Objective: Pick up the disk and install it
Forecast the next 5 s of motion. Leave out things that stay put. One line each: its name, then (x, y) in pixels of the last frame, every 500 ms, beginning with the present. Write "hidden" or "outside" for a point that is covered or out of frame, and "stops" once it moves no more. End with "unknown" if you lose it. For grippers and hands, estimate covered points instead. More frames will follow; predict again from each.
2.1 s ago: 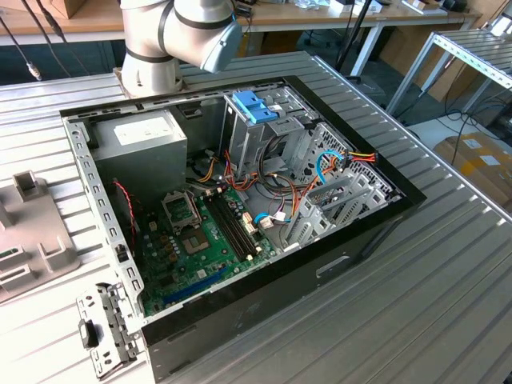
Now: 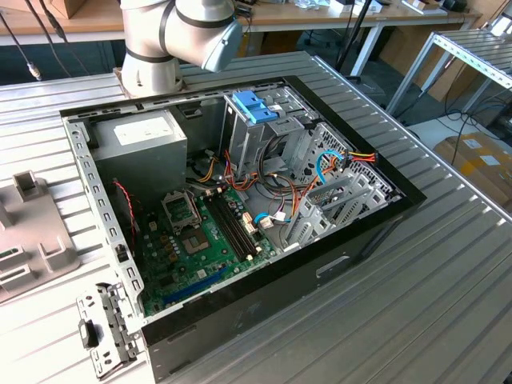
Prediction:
hard disk in blue caddy: hidden hidden hidden (3, 163) (4, 156) (5, 149) (7, 141) (9, 131) (10, 123) (11, 119) (12, 114)

